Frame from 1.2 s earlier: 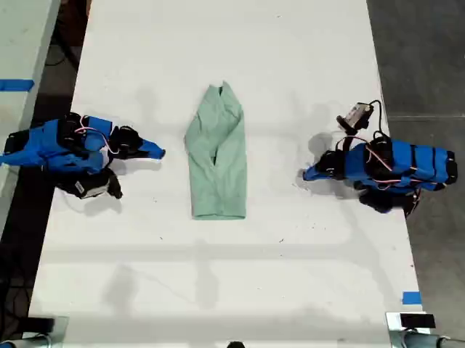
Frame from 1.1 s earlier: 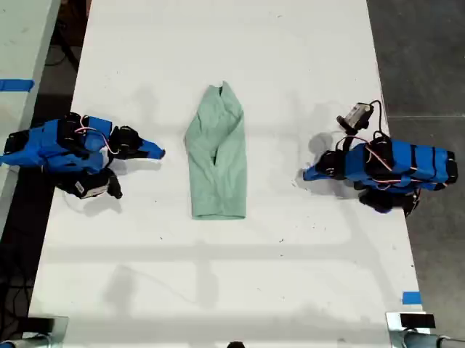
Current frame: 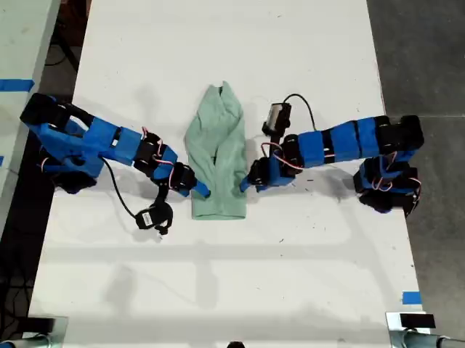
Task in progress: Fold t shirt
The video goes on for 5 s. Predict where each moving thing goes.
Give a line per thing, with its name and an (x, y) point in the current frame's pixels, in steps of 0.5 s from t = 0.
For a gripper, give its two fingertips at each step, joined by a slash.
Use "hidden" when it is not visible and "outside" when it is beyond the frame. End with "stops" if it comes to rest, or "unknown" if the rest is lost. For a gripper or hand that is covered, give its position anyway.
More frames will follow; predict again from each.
light green t-shirt: (217, 155) (218, 158) (222, 136) (216, 121) stops
robot's left gripper: (196, 195)/(208, 196) (205, 204)/(206, 204) (206, 155)/(206, 155) (198, 84)/(212, 77) (175, 76)/(177, 75) (155, 155)/(155, 155) (155, 182)/(157, 181) (151, 191)/(154, 190) stops
robot's right gripper: (252, 185)/(263, 187) (241, 199)/(244, 199) (232, 161)/(234, 161) (252, 96)/(267, 108) (280, 105)/(284, 108) (298, 170)/(299, 170) (311, 187)/(316, 189) (311, 191)/(320, 190) stops

